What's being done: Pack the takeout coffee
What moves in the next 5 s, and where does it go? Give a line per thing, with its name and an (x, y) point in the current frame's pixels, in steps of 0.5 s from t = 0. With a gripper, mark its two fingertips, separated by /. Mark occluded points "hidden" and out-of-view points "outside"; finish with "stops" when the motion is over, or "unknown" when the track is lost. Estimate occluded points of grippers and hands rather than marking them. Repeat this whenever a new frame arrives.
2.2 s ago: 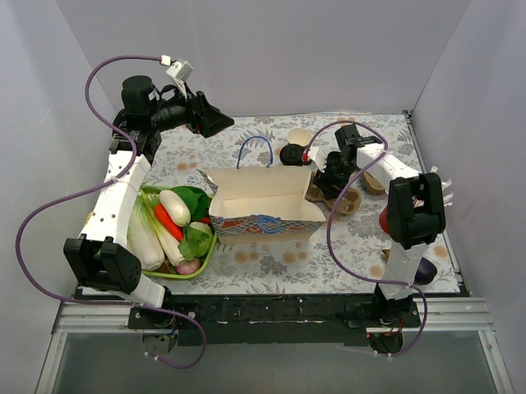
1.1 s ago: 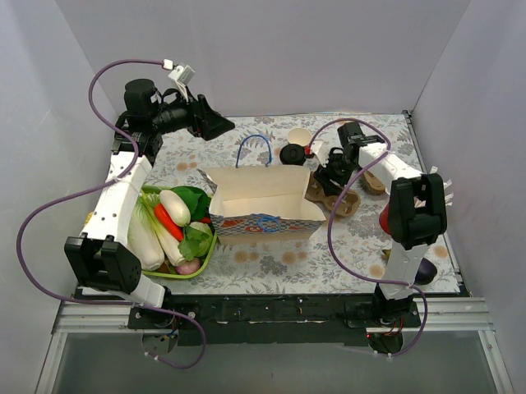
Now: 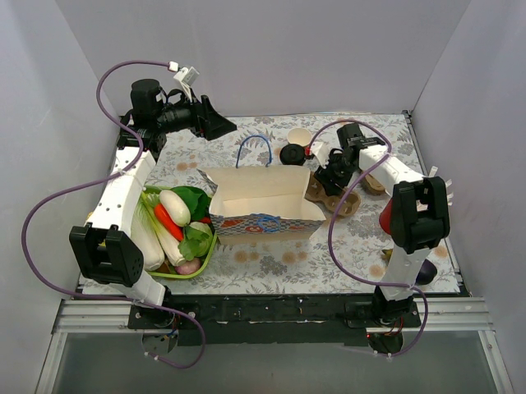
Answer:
checkered paper bag with blue handles: (265, 204) (265, 204) (265, 204) (265, 204) (265, 204) (267, 198) (268, 195) (268, 195) (268, 195) (270, 195) (276, 199)
brown pulp cup carrier: (331, 195) (331, 195) (331, 196) (331, 196) (331, 197) (334, 173) (320, 141) (284, 106) (264, 150) (278, 176) (283, 186)
robot's left gripper: (224, 118)/(236, 125) (224, 119)/(236, 125) (224, 119)/(236, 125) (223, 119)/(236, 125) (223, 119)/(236, 126) (223, 120)/(236, 126) (223, 119)/(236, 126) (217, 116)/(232, 123) (210, 116)/(227, 128) (231, 127)/(239, 141) (250, 151)/(254, 161)
robot's right gripper: (327, 194)/(333, 182) (328, 196)/(335, 184) (327, 198)/(334, 185) (327, 197)/(333, 185) (327, 199)/(332, 190) (332, 195)/(336, 189) (334, 134)/(339, 126) (297, 113)/(300, 102) (266, 154)/(266, 145) (280, 181)/(279, 172) (287, 192)/(286, 182)

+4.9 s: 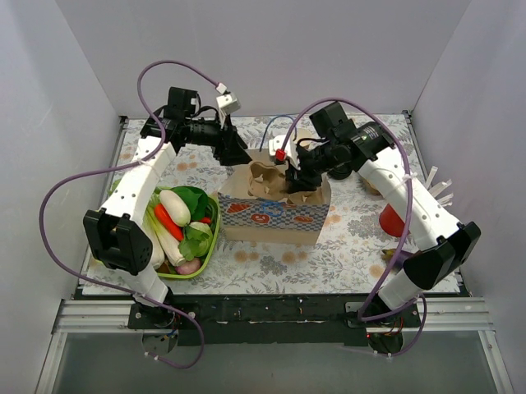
brown pulp cup carrier: (283, 185) (286, 191) (286, 192) (287, 190) (288, 192) (287, 196) (285, 201) (284, 207) hidden hidden hidden
robot's left gripper: (248, 148)/(253, 160) (261, 160)/(262, 163) (262, 160)/(262, 161) (257, 165)/(258, 166) (255, 168)/(256, 169) (255, 167)/(256, 168) (256, 170)/(256, 171) stops
robot's right gripper: (287, 191)/(286, 181) (291, 199)/(290, 189) (290, 198)/(289, 189) (288, 190)/(287, 180) (287, 189)/(286, 179) (291, 202)/(289, 193) (287, 211)/(285, 202) (287, 216)/(284, 207) (289, 222)/(287, 214) (290, 225)/(285, 211) (283, 211)/(274, 184)

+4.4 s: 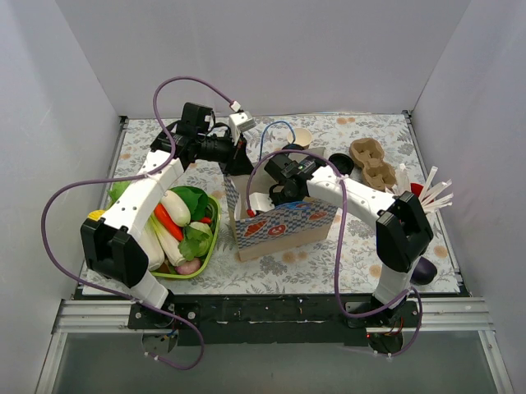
checkered paper bag with blue handles: (279, 204) (278, 206) (276, 208) (275, 215) (273, 214) (272, 213) (281, 210) (311, 195) (322, 191) (320, 191) (313, 193)
robot's left gripper: (256, 171)/(256, 172) (256, 171)/(257, 172) (251, 175)/(252, 176) (240, 188)/(241, 189) (243, 150)/(252, 163) (240, 137)/(251, 151) (222, 131)/(238, 144) (226, 137)/(240, 148) (246, 152)/(260, 159) (259, 122)/(269, 136) (289, 138)/(294, 150)
robot's right gripper: (289, 224)/(286, 213) (286, 216)/(277, 191) (286, 131)/(296, 95) (303, 132)/(318, 116) (306, 133)/(320, 112) (294, 171)/(300, 151) (310, 164)/(310, 164) (351, 150)/(351, 150) (371, 154)/(371, 154) (364, 152)/(364, 152) (352, 151)/(352, 151)

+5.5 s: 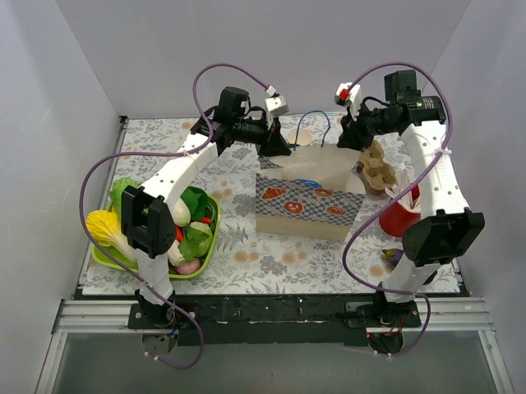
checkered paper bag with blue handles: (308, 192) (280, 193) (261, 190) (251, 175) (249, 170) stops
robot's left gripper: (291, 152)/(291, 153) (261, 153)/(261, 154) (230, 153)/(231, 154) (211, 144)/(212, 145) (210, 146)/(211, 147) (207, 150)/(214, 154) (207, 150)/(215, 154) (207, 152)/(215, 156) (209, 156)/(217, 159) (211, 159)/(219, 162) (212, 159)/(220, 163)
robot's right gripper: (337, 144)/(340, 139) (332, 105)/(341, 97) (324, 130)/(333, 123) (304, 142)/(312, 134) (292, 153)/(301, 139) (290, 156)/(299, 141) (287, 154)/(296, 138) (289, 154)/(295, 142) (293, 151)/(294, 148) (297, 147)/(297, 147) (299, 152)/(310, 132)

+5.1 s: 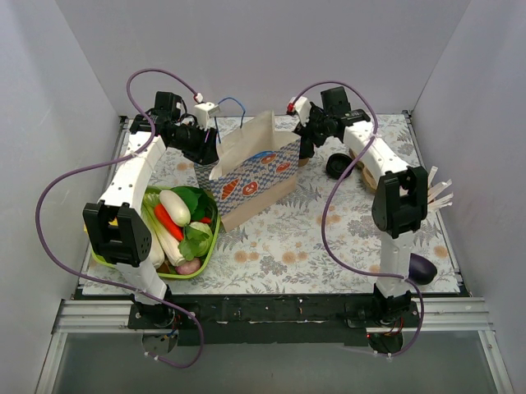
robot's left gripper: (212, 160)/(220, 163) (212, 160)/(219, 164) (212, 160)/(219, 164) (212, 160)/(219, 164) (212, 161)/(219, 165) (212, 161)/(220, 165) (216, 162)/(223, 166) (217, 164)/(218, 165) (206, 159)/(207, 159) stops
robot's right gripper: (298, 151)/(310, 131) (297, 157)/(307, 137) (298, 156)/(307, 140) (297, 156)/(307, 139) (295, 155)/(305, 139) (295, 154)/(304, 140) (316, 166)/(323, 156) (315, 167)/(324, 151) (297, 156)/(308, 139) (287, 157)/(298, 139) (289, 154)/(301, 135)

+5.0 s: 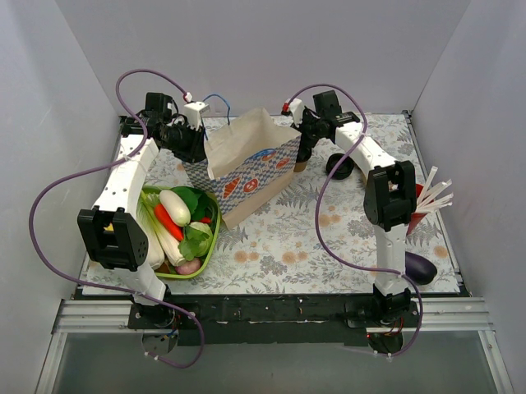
paper coffee cup with black lid: (298, 155) (298, 155) (299, 155) (313, 167) (324, 186) (316, 204) stops
robot's left gripper: (203, 159)/(207, 161) (204, 160)/(207, 161) (204, 160)/(208, 161) (208, 160)/(212, 161) (212, 158)/(215, 160) (213, 159)/(217, 161) (214, 161)/(218, 163) (215, 162)/(220, 164) stops
robot's right gripper: (289, 153)/(301, 135) (291, 155)/(303, 138) (291, 154)/(302, 140) (305, 155)/(316, 140) (319, 194)/(330, 180) (311, 200)/(327, 185) (313, 185)/(315, 161) (325, 209)/(307, 187) (325, 205)/(304, 186) (326, 206)/(306, 189) (321, 200)/(305, 186)

